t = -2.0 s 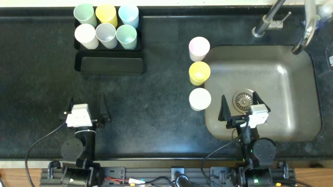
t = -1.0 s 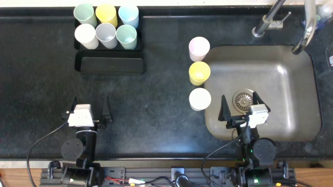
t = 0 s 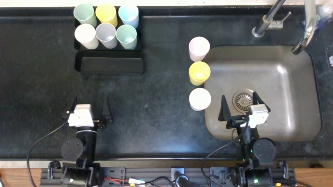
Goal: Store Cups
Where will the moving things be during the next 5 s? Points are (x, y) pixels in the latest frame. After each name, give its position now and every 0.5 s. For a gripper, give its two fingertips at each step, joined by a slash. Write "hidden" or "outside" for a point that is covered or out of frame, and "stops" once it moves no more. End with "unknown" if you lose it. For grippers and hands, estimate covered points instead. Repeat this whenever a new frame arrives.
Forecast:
pink cup: (199, 49) (199, 49) (199, 49) (199, 49) (199, 49) (199, 49) (199, 49) (194, 43) (132, 22) (86, 34) (79, 53)
robot's left gripper: (76, 97)/(105, 96) (77, 97)/(105, 97) (108, 11)/(136, 14) (182, 32)/(208, 33) (171, 40)/(196, 35) (172, 48)/(196, 43) (173, 51)/(196, 46) (187, 43)/(187, 43) (136, 17)/(137, 17) (68, 60)/(68, 59) (68, 62)/(68, 61)

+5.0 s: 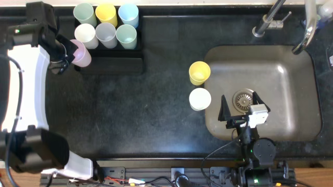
pink cup: (79, 53) (83, 50) (86, 55) stops
robot's left gripper: (68, 62)/(68, 61) (73, 58)/(73, 58) (77, 62)/(77, 62) (77, 64)/(78, 64) (77, 64)/(77, 64) (69, 73)/(83, 54) (77, 56)/(95, 36) (154, 58)/(180, 52) (169, 72)/(194, 67) (172, 77)/(197, 73) (175, 79)/(194, 76)

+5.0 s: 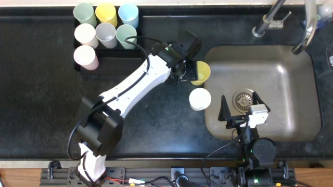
yellow cup: (199, 73) (195, 73) (159, 64) (122, 55) (107, 52) (107, 56) stops
robot's left gripper: (175, 79)/(194, 76) (183, 73)/(184, 73) (119, 50)/(119, 50) (95, 57)/(95, 57) (97, 58)/(98, 58) (97, 61)/(98, 61) (98, 59)/(98, 59) (99, 61)/(99, 61) (90, 69)/(108, 52) (55, 99)/(80, 76) (52, 71)/(86, 70)

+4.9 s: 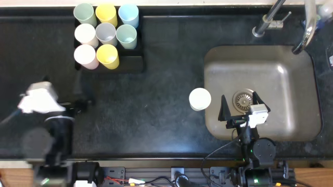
white cup: (200, 99) (200, 99) (200, 99) (200, 99) (200, 99) (200, 99) (200, 99) (200, 99) (200, 99) (187, 81) (166, 51)
robot's left gripper: (46, 77)/(78, 70) (74, 90)/(104, 92) (80, 96)/(108, 98) stops
robot's right gripper: (225, 96)/(254, 93) (225, 96)/(254, 93) (225, 96)/(254, 93) (225, 96)/(254, 93) (225, 96)/(254, 93) (230, 103)/(261, 100) (219, 100)/(247, 90) (211, 102)/(231, 86) (207, 98)/(225, 83) (214, 93)/(217, 91) (199, 68)/(199, 68)

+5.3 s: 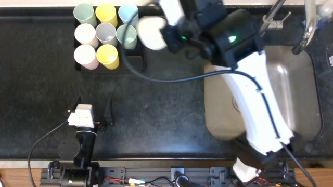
white cup: (153, 33) (129, 42) (130, 51) (131, 56) (132, 60) (133, 63) (130, 61) stops
robot's right gripper: (169, 27)/(169, 27) (140, 36)/(140, 36) (141, 47)/(141, 47) (142, 50)/(142, 50) (142, 54)/(142, 54) (143, 57)/(143, 57) (135, 65)/(152, 47) (136, 38)/(156, 19) (215, 8)/outside (232, 65)/(266, 67) (231, 88)/(261, 90)

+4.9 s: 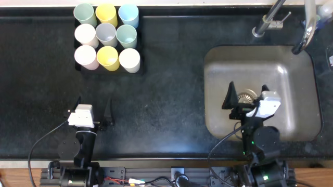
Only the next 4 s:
robot's right gripper: (234, 84)/(264, 87) (246, 87)/(275, 95) (251, 91)/(279, 100) (257, 92)/(284, 102) (257, 92)/(284, 102) (247, 92)/(275, 98) stops

